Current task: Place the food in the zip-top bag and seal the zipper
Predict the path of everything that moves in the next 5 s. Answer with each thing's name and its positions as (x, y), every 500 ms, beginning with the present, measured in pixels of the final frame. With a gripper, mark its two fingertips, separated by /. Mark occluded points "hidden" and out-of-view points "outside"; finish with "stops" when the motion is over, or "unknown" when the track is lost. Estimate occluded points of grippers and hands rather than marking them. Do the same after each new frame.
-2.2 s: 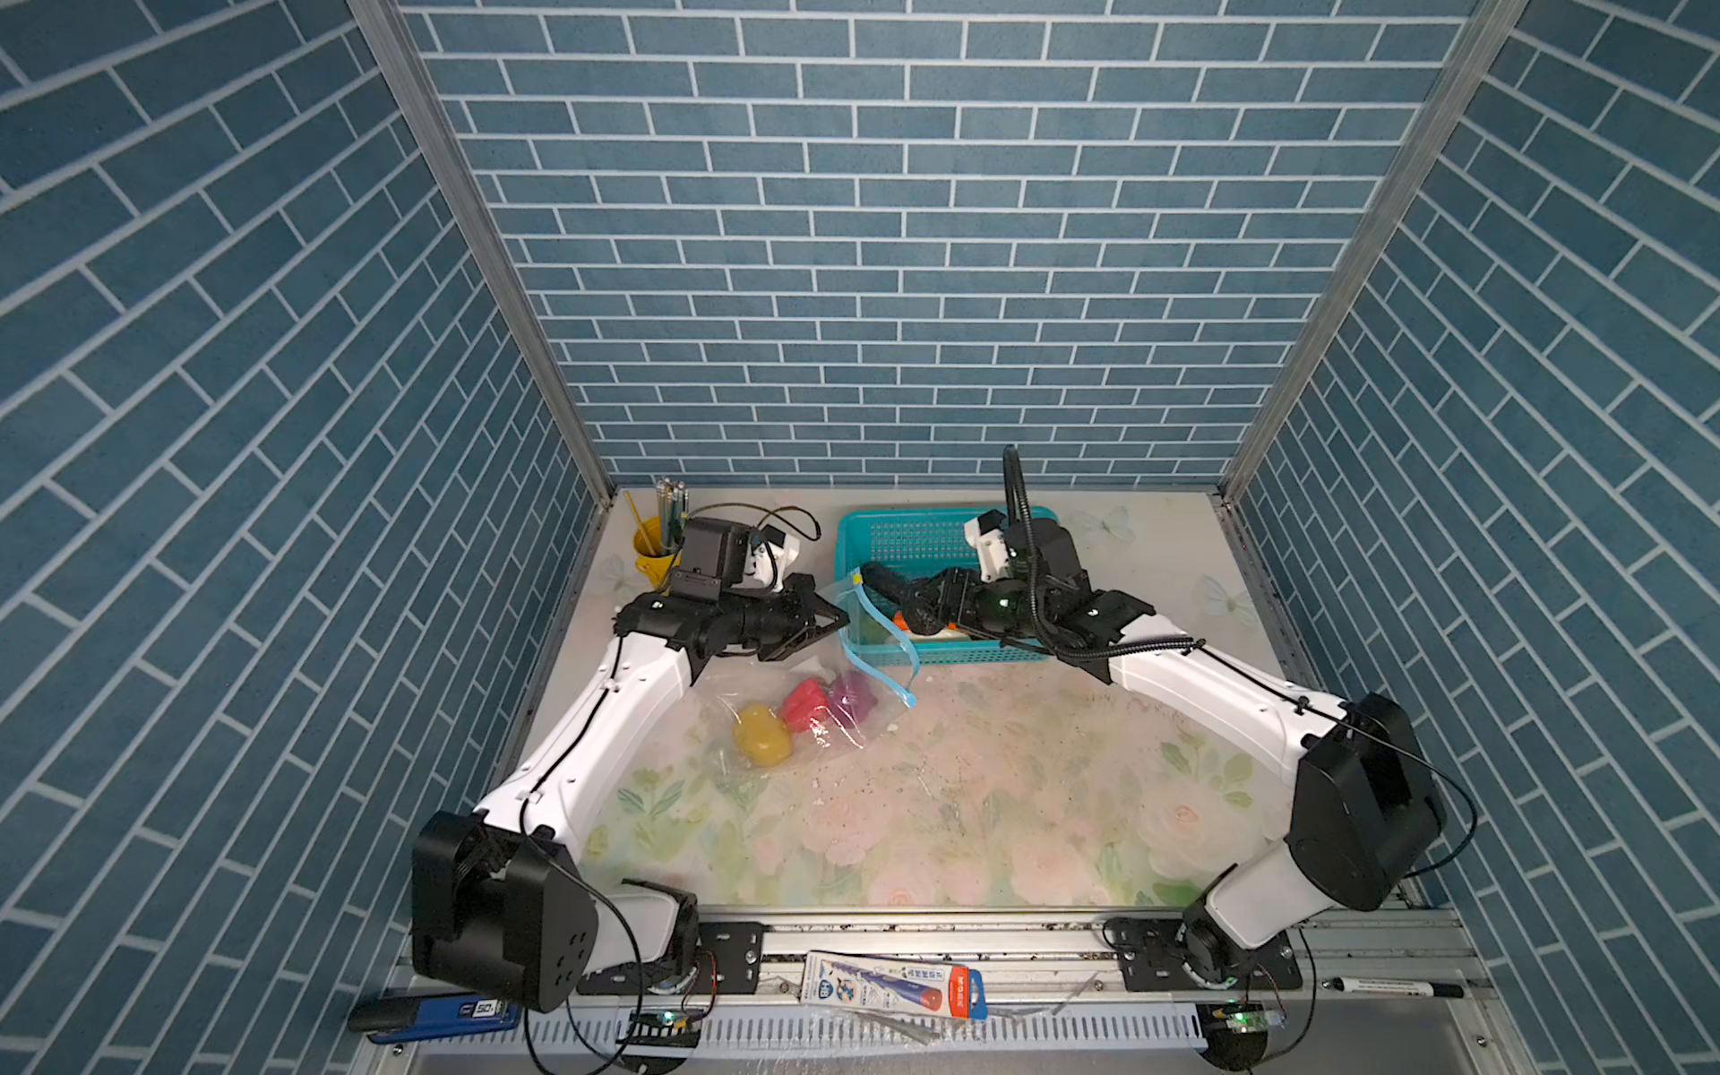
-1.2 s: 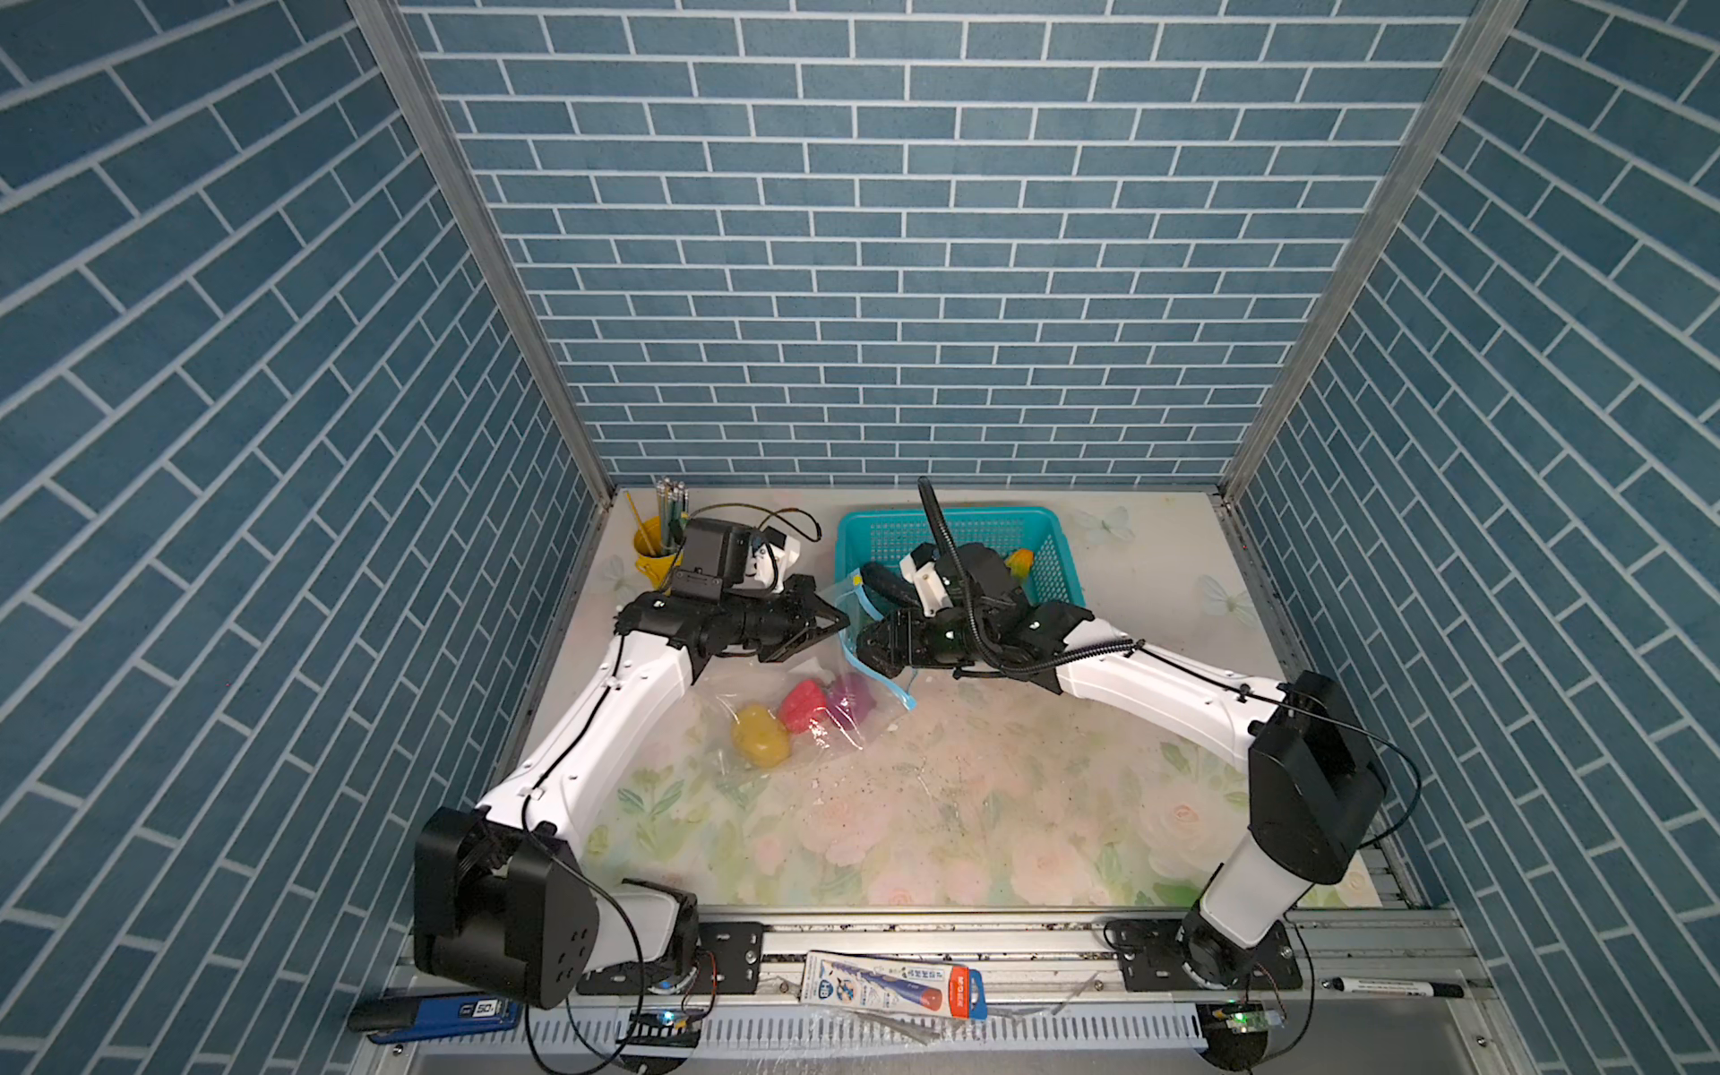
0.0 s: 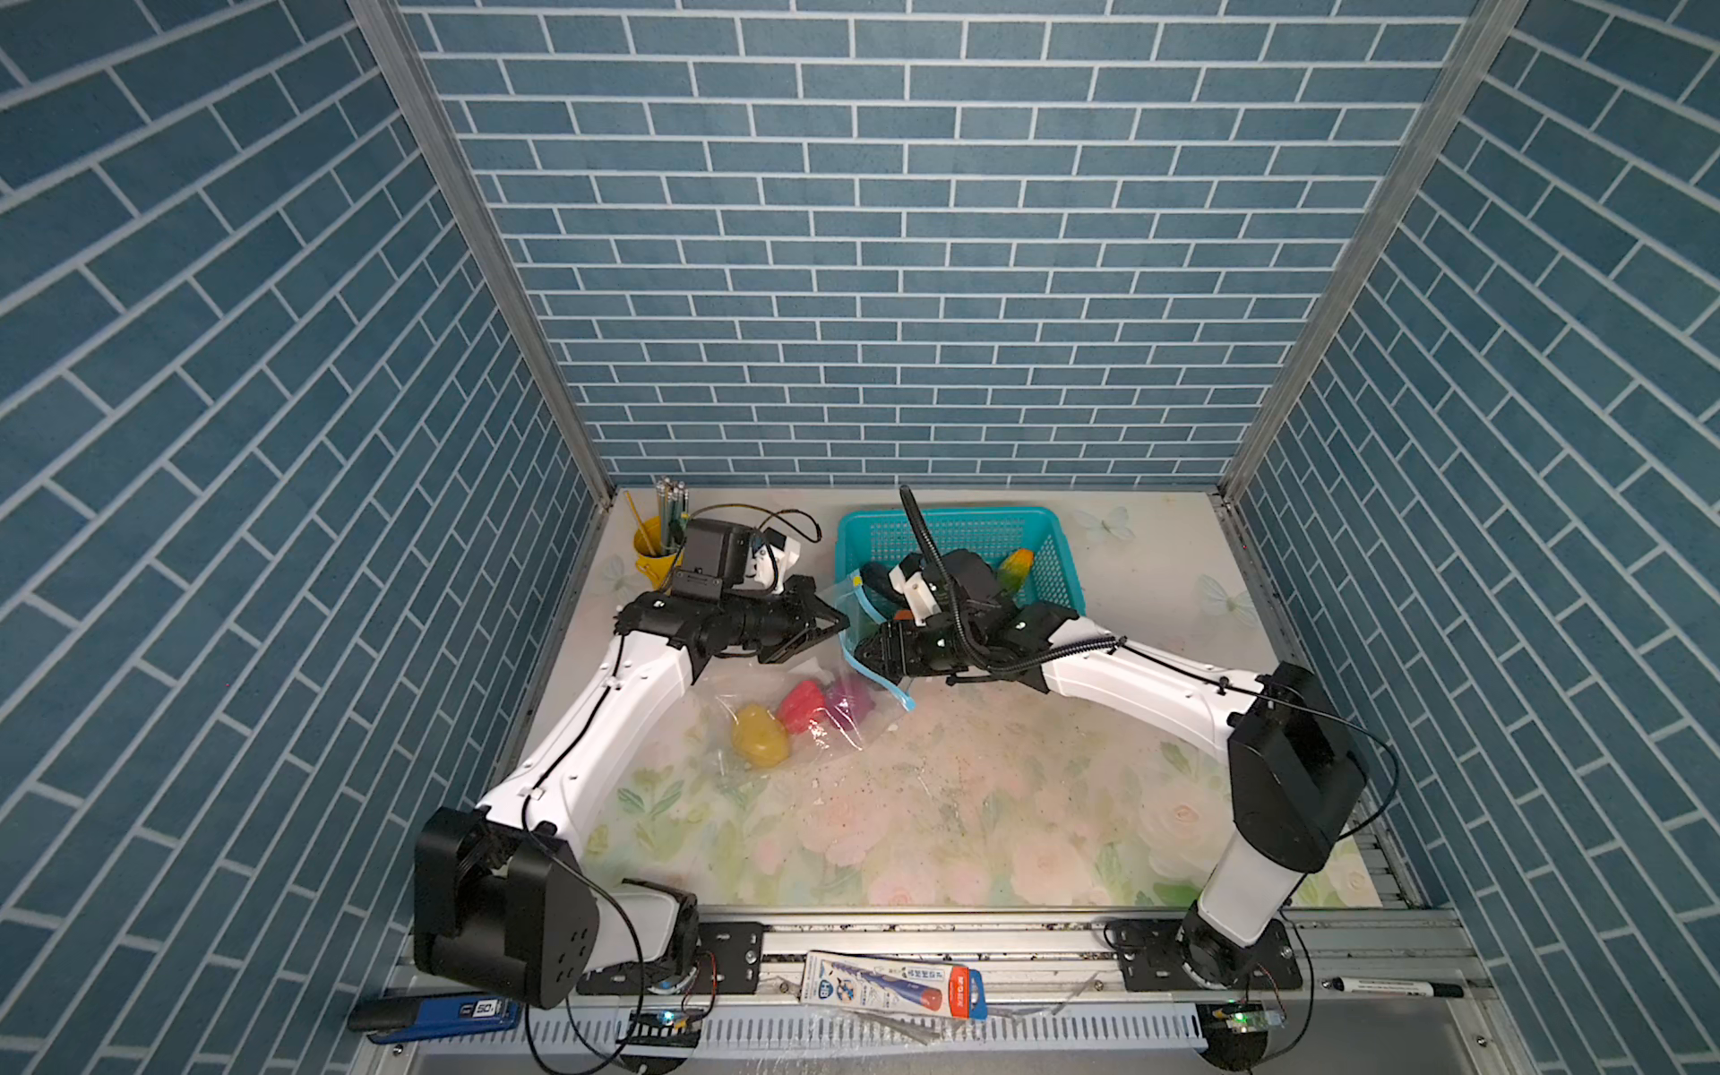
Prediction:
yellow toy potato: (761, 734) (744, 736) (741, 736) (740, 736) (742, 736) (742, 736) (764, 739) (783, 734) (798, 729) stops
red toy pepper: (801, 704) (785, 701) (779, 698) (779, 696) (779, 693) (779, 691) (786, 684) (777, 684) stops
purple toy onion: (847, 699) (825, 715) (792, 732) (788, 736) (790, 733) (788, 729) (805, 722) (820, 709) (831, 699) stops
dark toy avocado: (876, 653) (871, 693) (836, 711) (828, 714) (830, 711) (825, 707) (827, 689) (816, 675) stops
robot's left gripper: (847, 618)/(847, 618) (847, 619)/(847, 619) (847, 618)/(847, 618) (845, 615)/(845, 615) (844, 614)/(844, 614) (843, 609)/(843, 609) (821, 596)/(821, 596) (801, 588)/(801, 588) (789, 583)/(790, 583) (787, 582)/(787, 582) (810, 597)/(810, 597)
robot's right gripper: (860, 657)/(892, 655) (858, 658)/(895, 656) (884, 642)/(915, 642) (903, 658)/(929, 666) (897, 674)/(915, 681) (897, 672)/(897, 672) (885, 636)/(885, 636) (874, 613)/(874, 613) (864, 603)/(864, 603) (856, 608)/(856, 608) (875, 625)/(876, 625)

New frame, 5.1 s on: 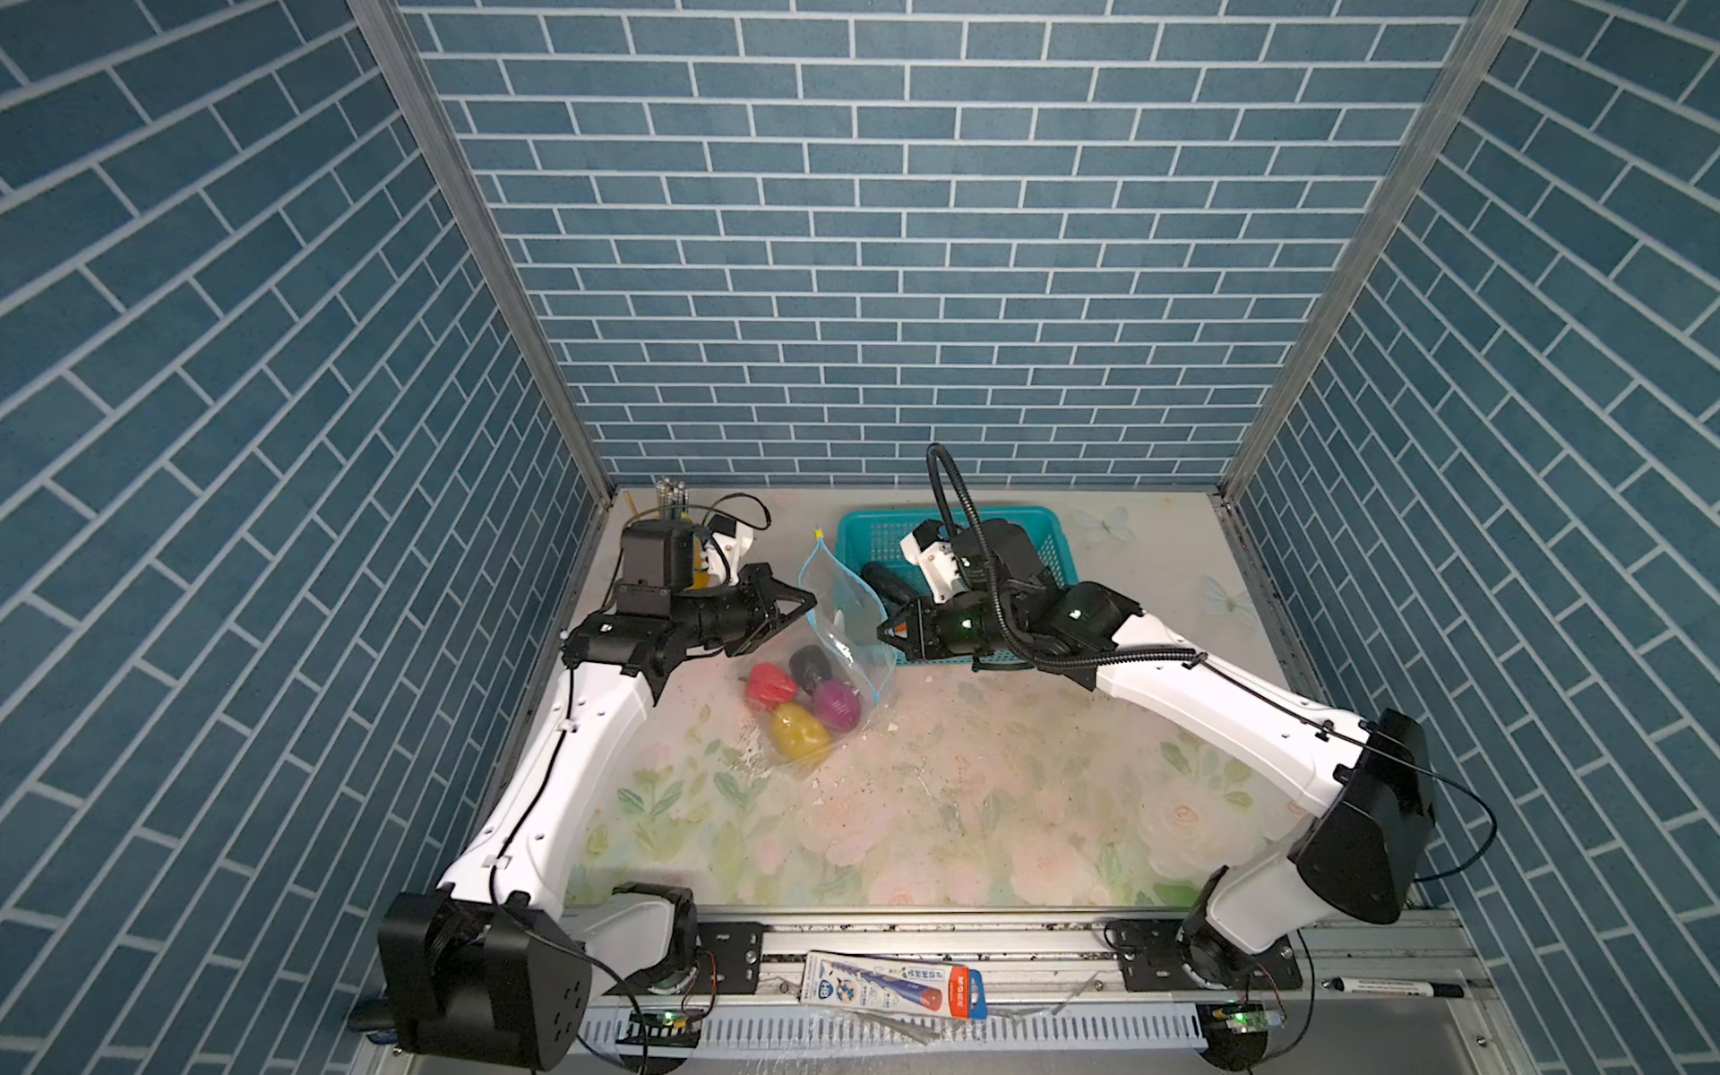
robot's right gripper: (879, 633)/(881, 633) (885, 631)/(904, 629) (900, 609)/(961, 587) (949, 577)/(1011, 560) (976, 580)/(1024, 574) (989, 568)/(1030, 567) (991, 572)/(1031, 572) (998, 579)/(1022, 580) (991, 576)/(1012, 578) (989, 557)/(1009, 560) (986, 562)/(1006, 566)

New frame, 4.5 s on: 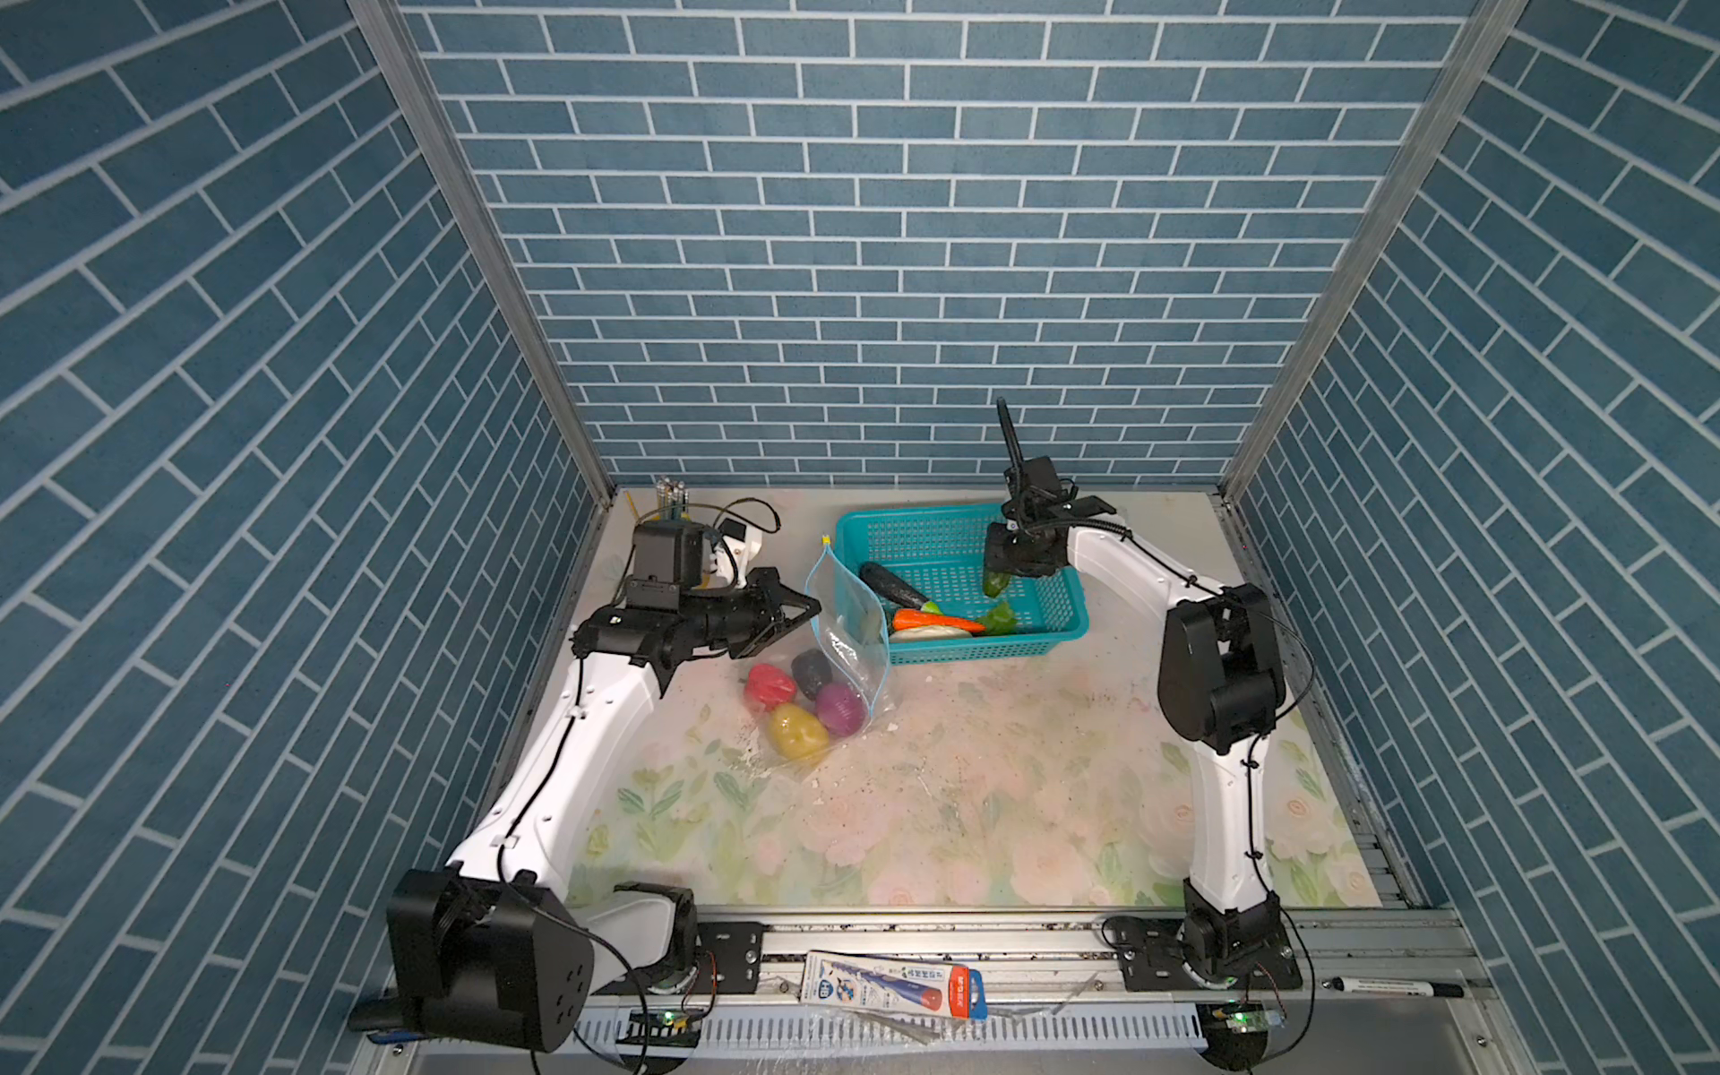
orange and green toy papaya: (997, 562) (988, 553) (974, 546) (923, 556) (880, 598) (859, 610) (855, 611) (857, 620) (859, 626) (840, 650) (822, 669)
robot's right gripper: (989, 559)/(1009, 562) (986, 562)/(1005, 566) (965, 547)/(985, 548) (918, 562)/(939, 554) (869, 618)/(888, 605) (853, 622)/(873, 608) (849, 626)/(869, 612) (849, 633)/(868, 619) stops

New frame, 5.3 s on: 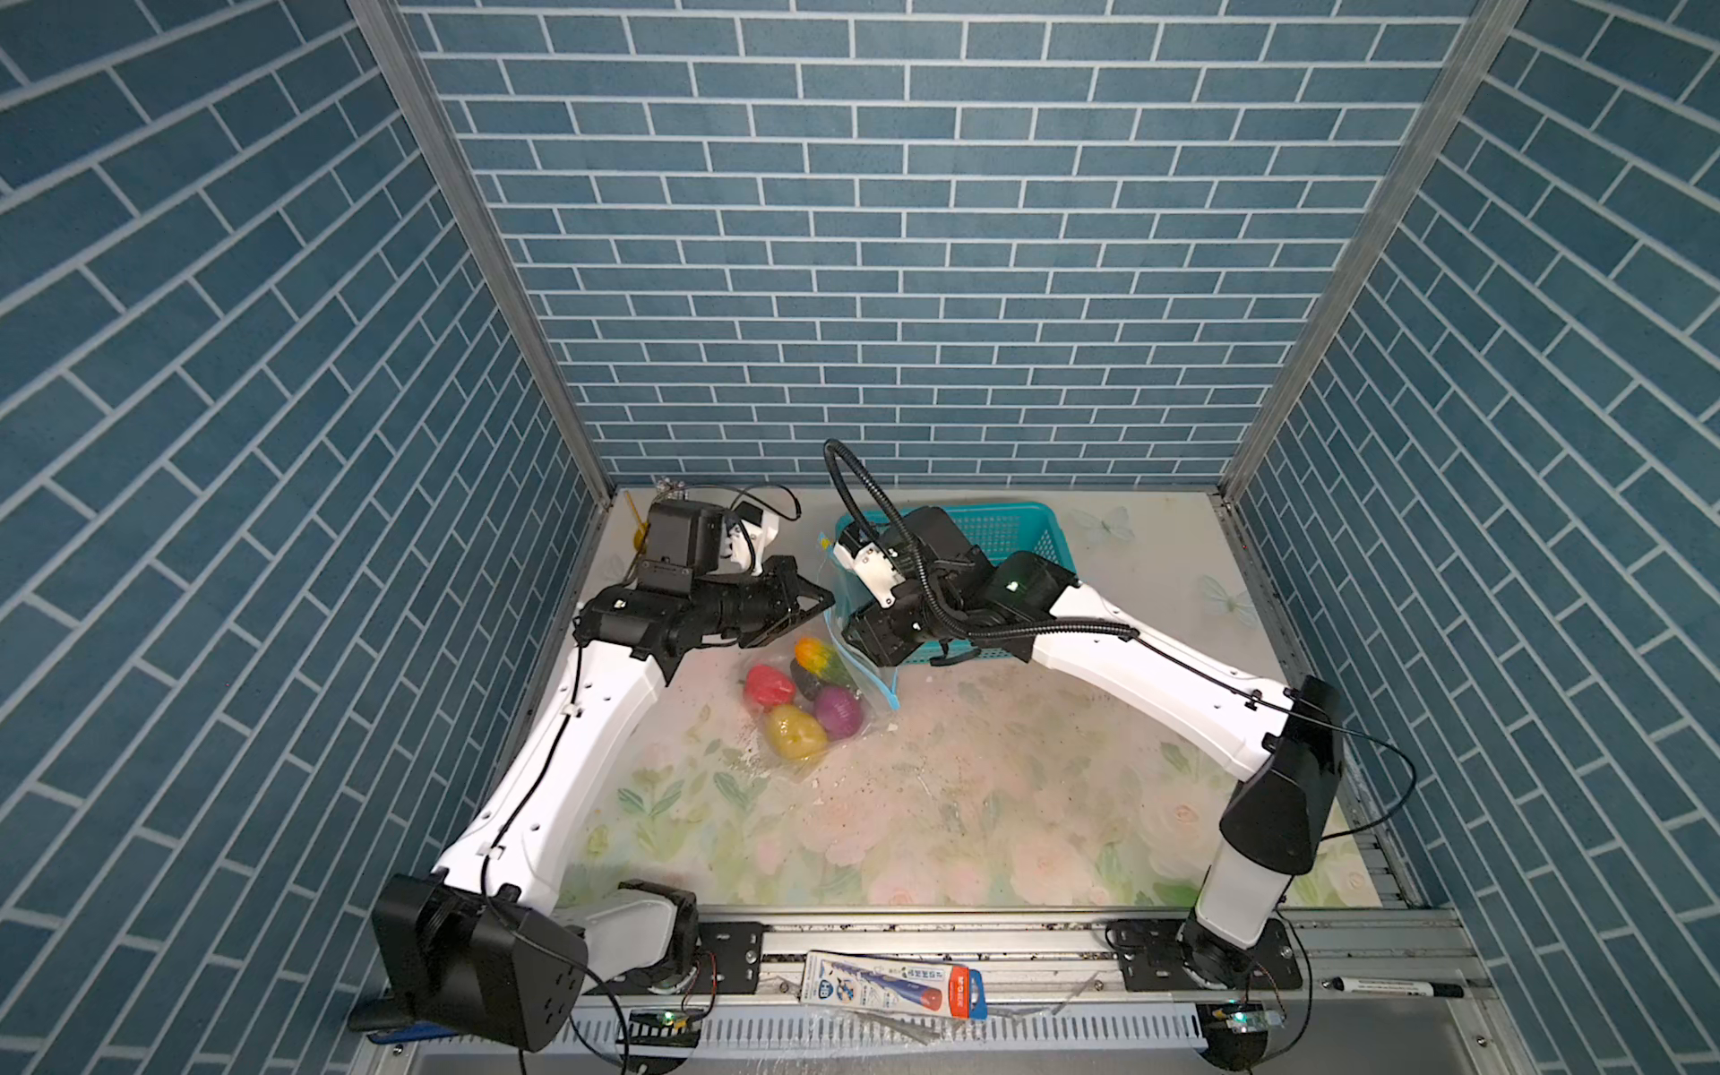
dark toy eggplant with green stem: hidden hidden (898, 589) (898, 589) (898, 589) (898, 589) (898, 589) (907, 587) (916, 586) (933, 591) (935, 586)
robot's right gripper: (847, 635)/(875, 613) (898, 581)/(929, 561) (925, 588)/(954, 575) (908, 600)/(936, 581) (892, 598)/(914, 575) (883, 587)/(908, 562) (875, 593)/(898, 571) (881, 590)/(897, 576) (897, 587)/(911, 576) (911, 592)/(926, 581) (915, 585)/(932, 575)

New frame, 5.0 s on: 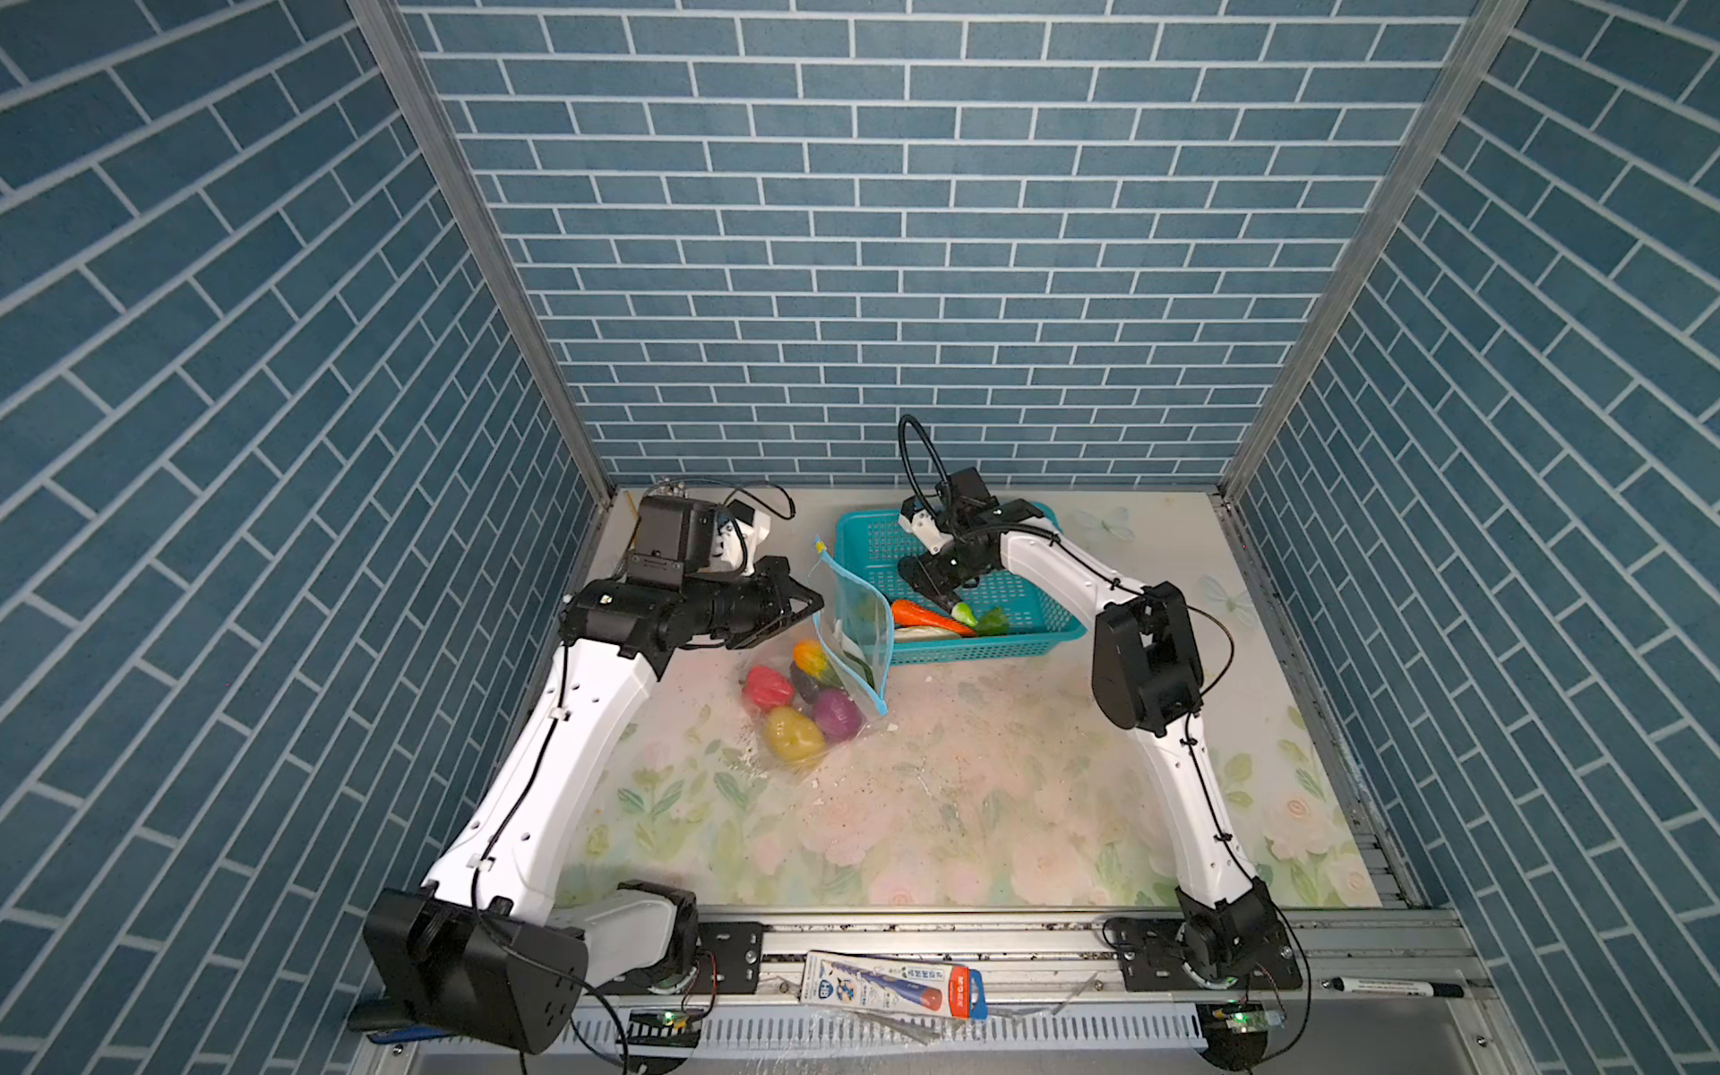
dark toy eggplant with green stem: (935, 586) (935, 577) (937, 573) (944, 557) (933, 547) (901, 555) (868, 570) (855, 586) (849, 605) (857, 621) (859, 624)
robot's right gripper: (915, 585)/(932, 575) (919, 568)/(937, 563) (921, 566)/(940, 565) (926, 540)/(946, 542) (919, 526)/(939, 527) (885, 534)/(907, 532) (850, 550)/(872, 547) (835, 567)/(858, 564) (830, 587)/(853, 582) (837, 604)/(860, 600) (839, 612)/(862, 607)

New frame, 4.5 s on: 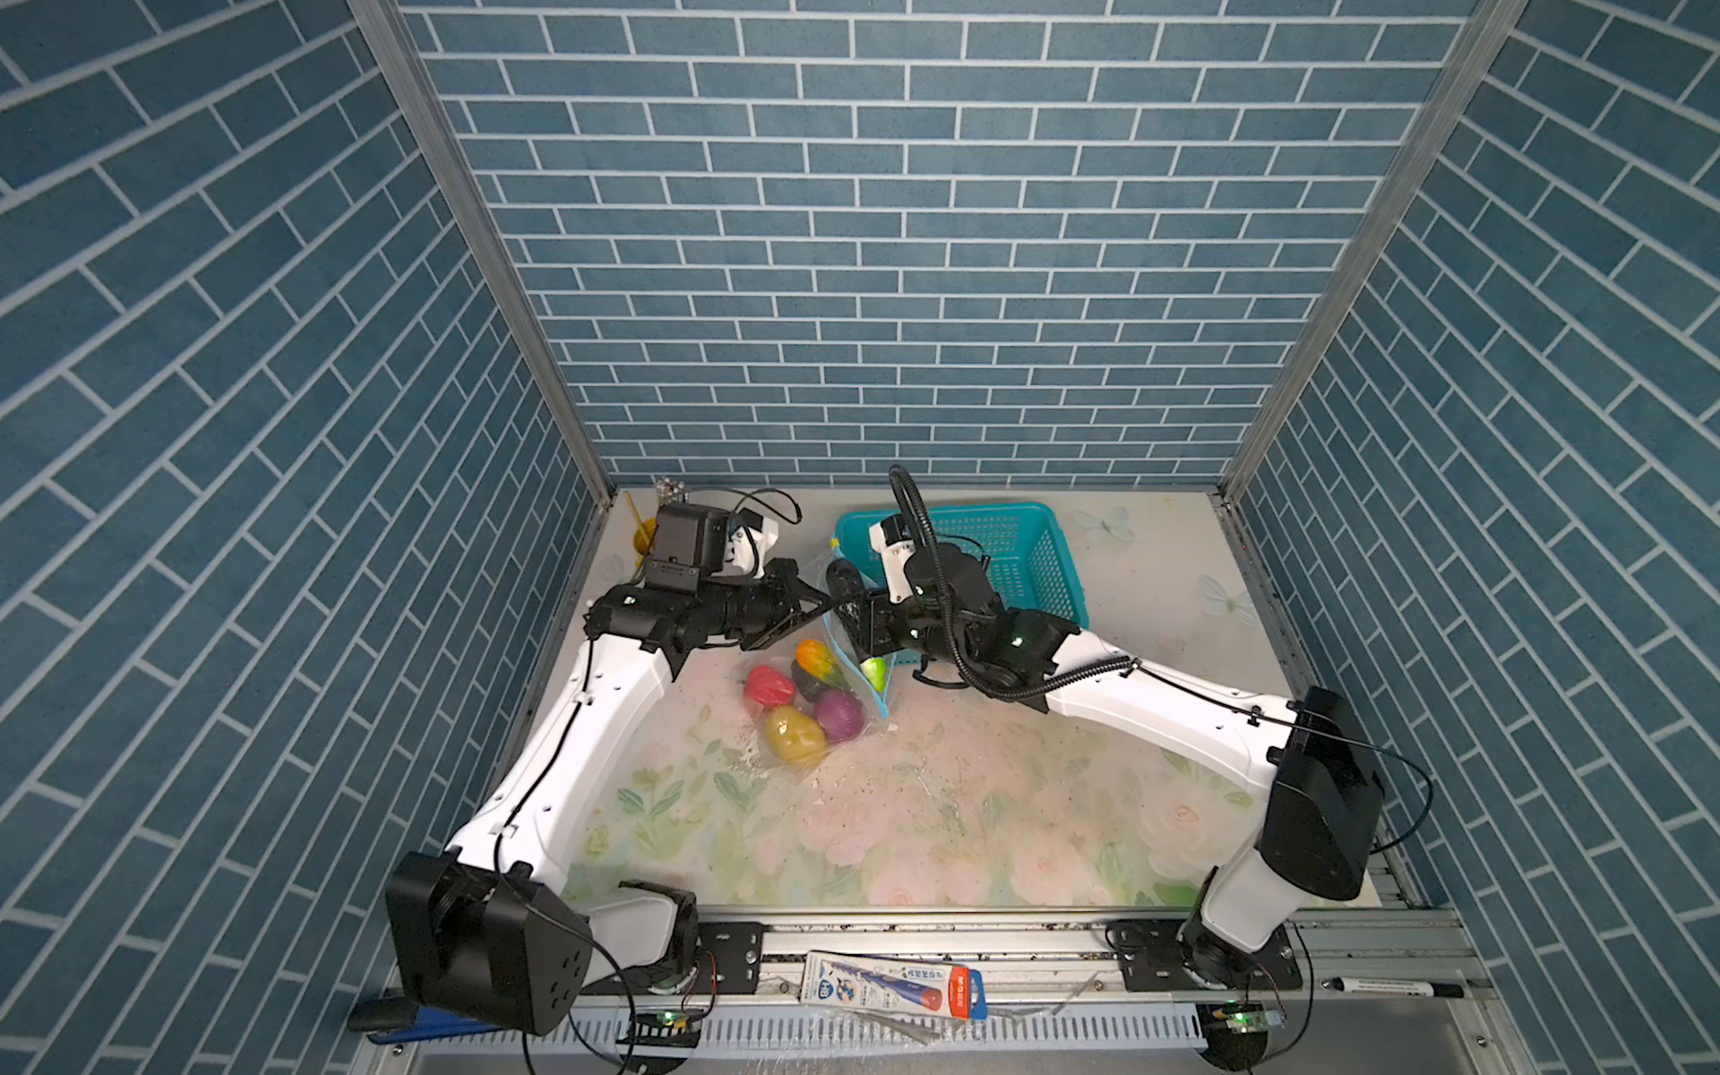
robot's right gripper: (837, 604)/(860, 600) (839, 612)/(862, 607) (838, 613)/(861, 609) (838, 613)/(861, 609) (837, 617)/(864, 613) (835, 620)/(867, 614) (833, 620)/(871, 614) (834, 620)/(875, 611) (843, 617)/(870, 610) (837, 614)/(865, 606) (880, 597)/(922, 580)

